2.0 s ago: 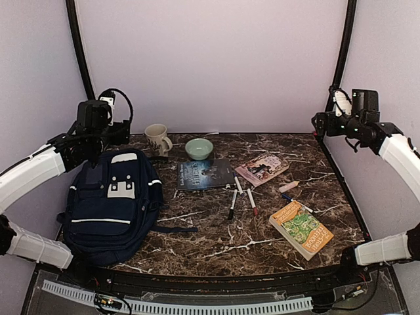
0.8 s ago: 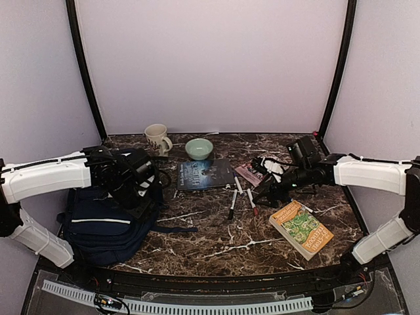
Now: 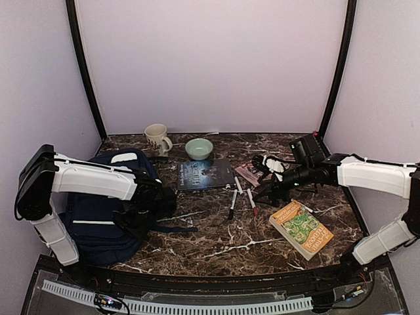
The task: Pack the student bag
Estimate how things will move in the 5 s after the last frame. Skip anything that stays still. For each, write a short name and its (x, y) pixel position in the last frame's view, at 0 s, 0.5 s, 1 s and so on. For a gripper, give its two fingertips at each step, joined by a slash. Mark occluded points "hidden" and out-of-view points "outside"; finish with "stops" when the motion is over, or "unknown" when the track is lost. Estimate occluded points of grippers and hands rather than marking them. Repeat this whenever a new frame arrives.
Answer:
navy backpack: (112, 207) (126, 204) stops
orange paperback book: (301, 229) (301, 229) (301, 229) (301, 229) (301, 229) (299, 231) (287, 244) (284, 246) (283, 246) (276, 239) (260, 231)
red-capped marker: (252, 201) (252, 201) (252, 201) (252, 201) (252, 201) (252, 201) (252, 201) (252, 201) (252, 201) hidden (240, 199)
left gripper: (146, 236)/(139, 239) (160, 220)/(156, 222) (172, 223)/(165, 226) (183, 230)/(174, 235) (223, 233)/(212, 239) (236, 235)/(225, 242) (219, 239)/(208, 245) (225, 235)/(215, 242) (259, 215)/(248, 221) (266, 221)/(256, 226) (251, 239)/(240, 244)
right gripper: (251, 192)/(255, 201) (251, 192)/(255, 201) (264, 194)/(270, 203) (283, 198)/(293, 206) (312, 208)/(323, 214) (313, 235)/(323, 233) (291, 236)/(299, 235) (291, 232)/(304, 231) (306, 260)/(314, 258) (305, 253)/(313, 252) (279, 227)/(288, 229)

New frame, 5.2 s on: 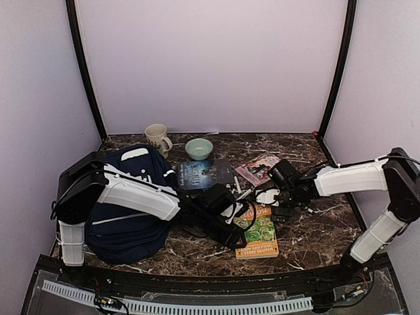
orange paperback book: (255, 229) (253, 228) (253, 228) (254, 229) (255, 230) (256, 230) (256, 229) (257, 229) (256, 208) (254, 179) (254, 167)
left gripper: (246, 244)/(235, 250) (235, 239)/(227, 246) (234, 232)/(228, 239) (235, 230)/(231, 237) (239, 226)/(234, 233) (244, 223)/(236, 230) (245, 222)/(238, 230) (243, 222)/(237, 229) (247, 200)/(244, 205) (246, 171)/(244, 174) (244, 161)/(242, 164)
right gripper: (272, 220)/(281, 222) (276, 205)/(285, 209) (268, 210)/(278, 212) (265, 216)/(272, 217) (264, 217)/(270, 219) (265, 217)/(270, 219) (265, 217)/(270, 218) (267, 215)/(273, 217) (283, 189)/(285, 186) (279, 162)/(282, 156) (270, 158)/(273, 153)

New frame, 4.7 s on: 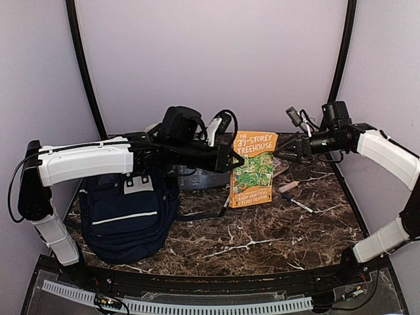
orange paperback book: (253, 169) (254, 167) (253, 167) (254, 166) (251, 168) (245, 169) (249, 160) (263, 163) (267, 170) stops
left gripper: (244, 161)/(242, 164) (243, 161)/(241, 164) (242, 162)/(240, 165) (243, 163)/(241, 166) (242, 166)/(240, 169) (236, 167)/(234, 170) (229, 164)/(226, 168) (201, 180)/(193, 186) (163, 221)/(152, 228) (162, 237)/(150, 243) (165, 246)/(156, 250)
right gripper: (274, 155)/(278, 148) (268, 160)/(271, 156) (264, 159)/(267, 157) (262, 156)/(265, 154) (261, 157)/(264, 155) (259, 165)/(262, 164) (260, 166)/(263, 165) (274, 170)/(277, 169) (277, 177)/(280, 176) stops

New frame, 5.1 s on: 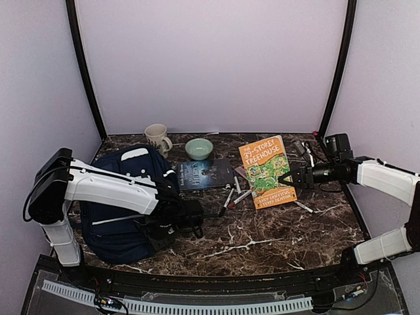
navy backpack: (128, 205) (135, 208) (144, 208) (144, 208) (142, 209) (142, 209) (144, 208) (147, 206) (147, 201) (154, 202) (158, 204)
orange paperback book: (268, 172) (269, 171) (269, 171) (269, 171) (269, 171) (269, 172) (253, 179) (225, 198) (192, 228) (171, 222) (167, 212)
left gripper: (165, 247)/(157, 251) (183, 238)/(179, 240) (188, 215)/(184, 218) (184, 221)/(179, 224) (174, 236)/(164, 241) (168, 243)/(160, 247) (164, 230)/(160, 233) (161, 210)/(158, 213) (160, 194)/(157, 196) (157, 187)/(153, 190) (153, 188)/(150, 190)
right gripper: (278, 179)/(280, 178) (279, 179)/(281, 178) (279, 179)/(282, 177) (279, 179)/(282, 177) (279, 179)/(282, 177) (279, 179)/(282, 178) (263, 184)/(266, 184) (236, 199)/(238, 199) (201, 224)/(204, 224) (176, 215)/(178, 216) (170, 207)/(173, 209)

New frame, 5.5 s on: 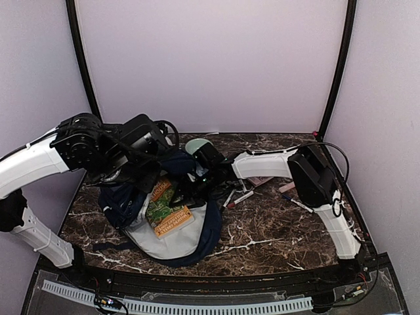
orange paperback book: (167, 207) (169, 210) (170, 212) (169, 211) (164, 199) (162, 196) hidden hidden hidden hidden hidden
left gripper: (150, 190)/(146, 192) (147, 192)/(143, 195) (146, 194)/(143, 197) (153, 196)/(149, 199) (156, 197)/(152, 199) (154, 198)/(151, 200) (161, 221)/(157, 224) (174, 243)/(165, 249) (175, 241)/(165, 247) (176, 239)/(166, 245) (185, 229)/(175, 236)
right gripper: (170, 205)/(173, 207) (188, 224)/(194, 226) (198, 237)/(205, 238) (191, 234)/(199, 236) (177, 221)/(185, 224) (188, 228)/(195, 230) (222, 206)/(231, 209) (252, 173)/(263, 179) (249, 176)/(258, 181) (247, 178)/(254, 184) (254, 179)/(263, 184)

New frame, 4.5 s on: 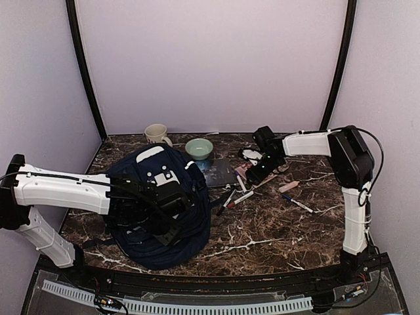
pink paperback book: (262, 169) (263, 171) (263, 171) (263, 171) (263, 171) (263, 172) (261, 181) (261, 185) (266, 189) (274, 195) (282, 200)
red-capped marker: (240, 199) (240, 199) (240, 199) (240, 199) (240, 199) (240, 199) (241, 205) (241, 207) (241, 208) stops
purple-capped marker: (240, 182) (240, 182) (240, 182) (240, 182) (240, 182) (239, 184) (238, 190) (237, 193) (240, 196) hidden hidden
blue-capped marker: (297, 203) (297, 203) (297, 203) (297, 203) (297, 203) (297, 203) (297, 203) (297, 203) (300, 204) (305, 207) (311, 209)
pink highlighter: (289, 186) (289, 186) (289, 186) (289, 186) (289, 186) (289, 186) (289, 186) (289, 186) (291, 187) (294, 187) (298, 188)
left gripper: (176, 240)/(165, 245) (184, 229)/(174, 236) (201, 223)/(191, 230) (215, 220)/(205, 227) (222, 223)/(213, 230) (231, 219)/(222, 226) (232, 211)/(225, 219) (232, 208)/(226, 216) (231, 210)/(225, 218) (241, 210)/(235, 217) (259, 207)/(253, 214)
right gripper: (247, 178)/(254, 184) (254, 180)/(263, 185) (258, 164)/(268, 168) (264, 154)/(273, 157) (264, 153)/(271, 156) (263, 159)/(271, 161) (258, 166)/(266, 168) (244, 169)/(251, 173) (244, 178)/(252, 182) (263, 185)/(270, 189) (284, 188)/(292, 192)

